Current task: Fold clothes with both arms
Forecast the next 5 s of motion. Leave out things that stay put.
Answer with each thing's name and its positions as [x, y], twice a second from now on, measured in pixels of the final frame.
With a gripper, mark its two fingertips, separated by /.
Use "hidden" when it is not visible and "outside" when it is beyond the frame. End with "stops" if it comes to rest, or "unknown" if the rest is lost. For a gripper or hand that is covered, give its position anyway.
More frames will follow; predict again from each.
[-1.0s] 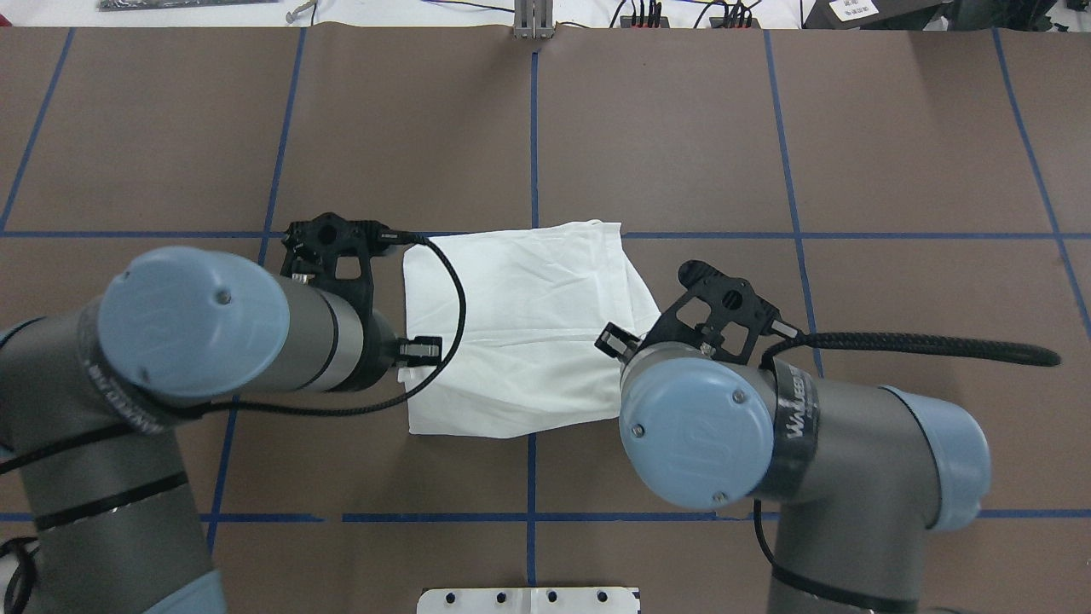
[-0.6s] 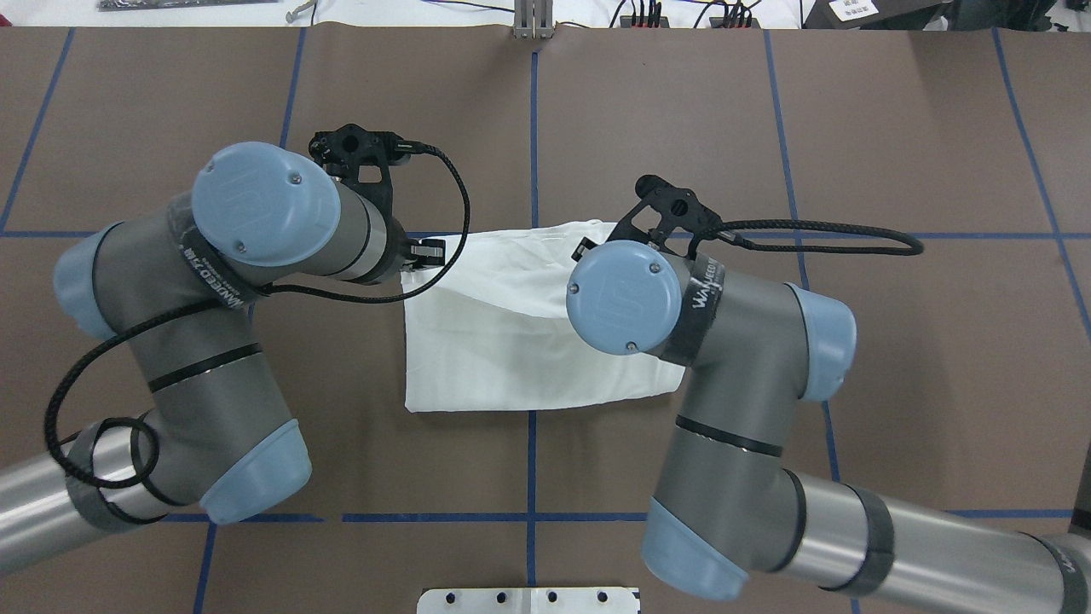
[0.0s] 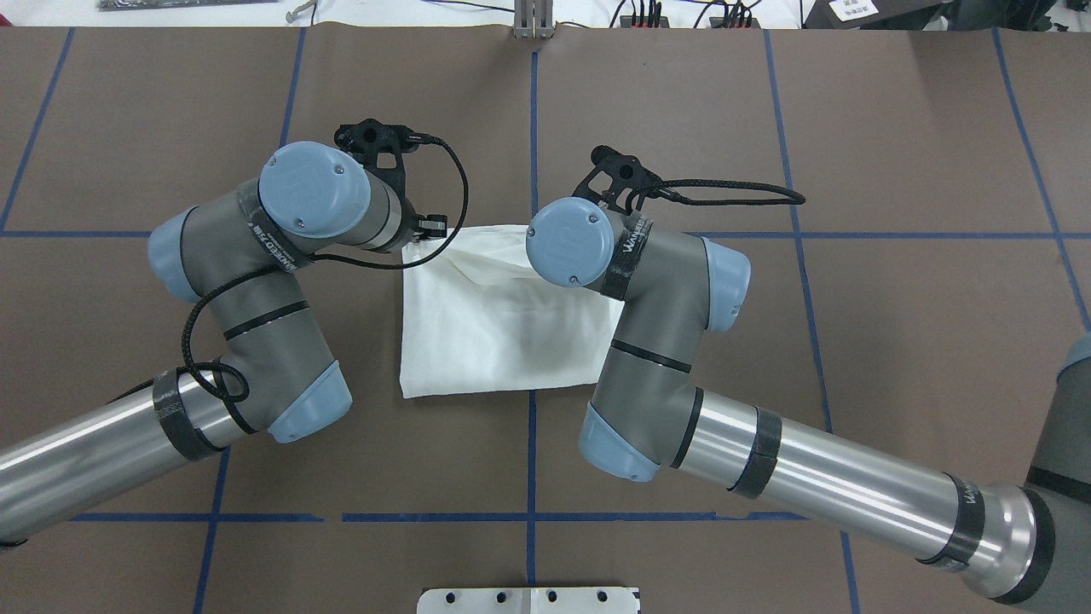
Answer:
robot's left gripper: [414, 234]/[416, 234] [386, 220]/[437, 229] [392, 262]/[451, 277] [388, 238]/[448, 246] [340, 146]/[400, 150] [321, 123]/[380, 136] [316, 126]/[375, 139] [312, 126]/[371, 139] [308, 129]/[368, 142] [296, 149]/[357, 163] [176, 174]/[243, 206]
robot's right gripper: [598, 233]/[603, 236] [587, 198]/[634, 221] [611, 197]/[671, 222] [615, 200]/[675, 225] [596, 221]/[656, 245] [563, 267]/[620, 295] [556, 307]/[613, 334] [558, 251]/[610, 277] [607, 145]/[656, 170] [618, 128]/[673, 148] [803, 143]/[872, 145]

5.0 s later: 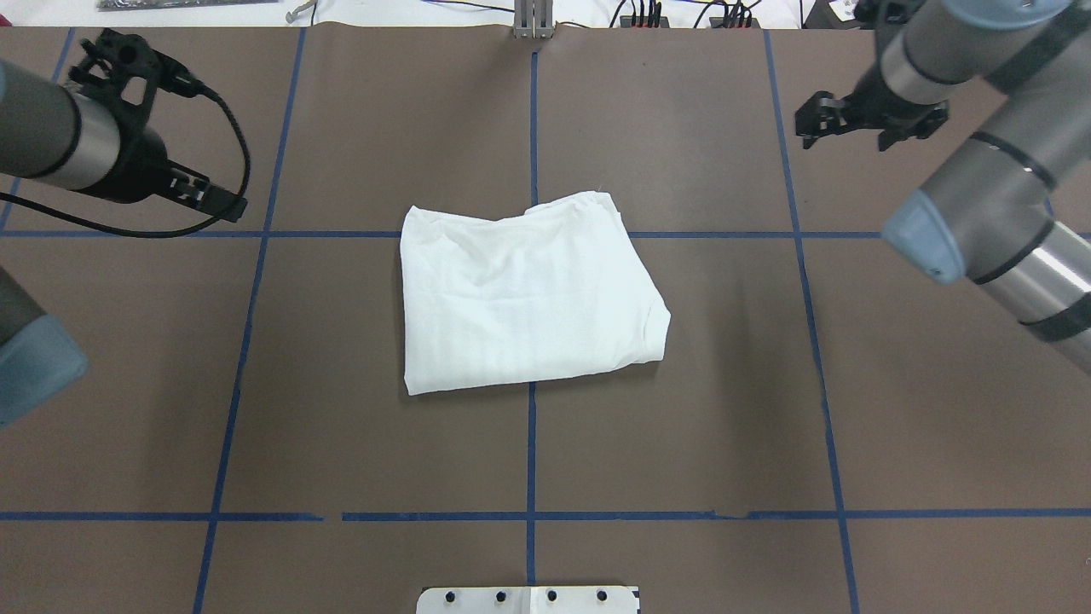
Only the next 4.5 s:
robot's left gripper: [166, 173]/[233, 207] outside/[26, 224] outside outside outside outside outside outside outside outside
robot's right gripper: [816, 144]/[886, 145] [1089, 199]/outside outside outside stops

